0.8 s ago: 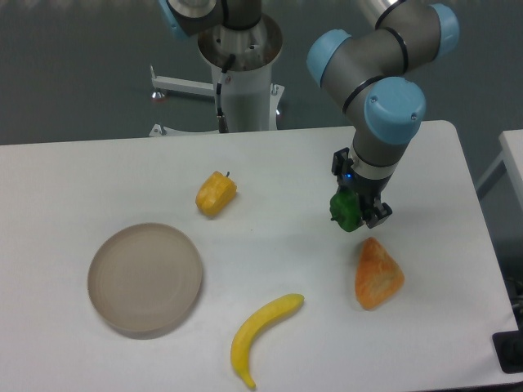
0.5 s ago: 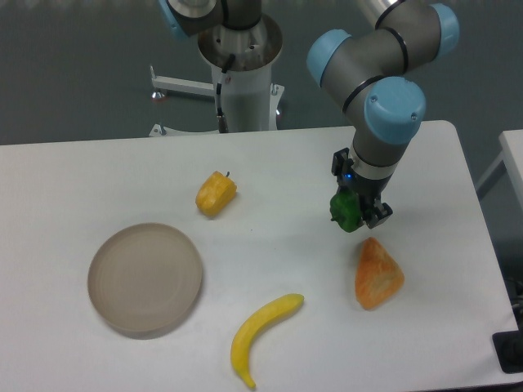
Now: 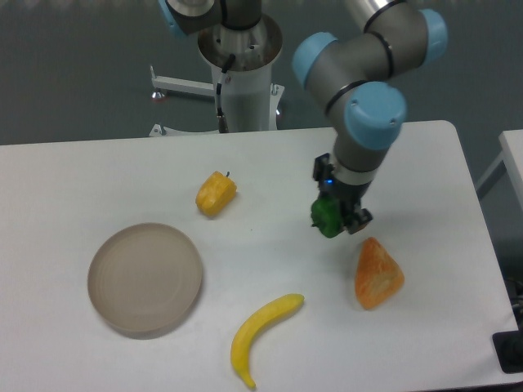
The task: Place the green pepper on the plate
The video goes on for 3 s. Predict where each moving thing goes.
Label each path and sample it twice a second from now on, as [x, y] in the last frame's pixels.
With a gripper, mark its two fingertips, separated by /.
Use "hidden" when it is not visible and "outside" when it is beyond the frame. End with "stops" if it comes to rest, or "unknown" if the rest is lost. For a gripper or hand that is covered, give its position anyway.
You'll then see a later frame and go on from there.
green pepper: [328, 216] [249, 233] [194, 252] [138, 271] [125, 278] [130, 266] [132, 266]
gripper: [338, 218]/[333, 211] [252, 235]/[247, 227] [164, 271]/[159, 263] [142, 283]/[129, 259] [147, 286]/[126, 248] [281, 267]/[249, 233] [353, 230]/[324, 195]

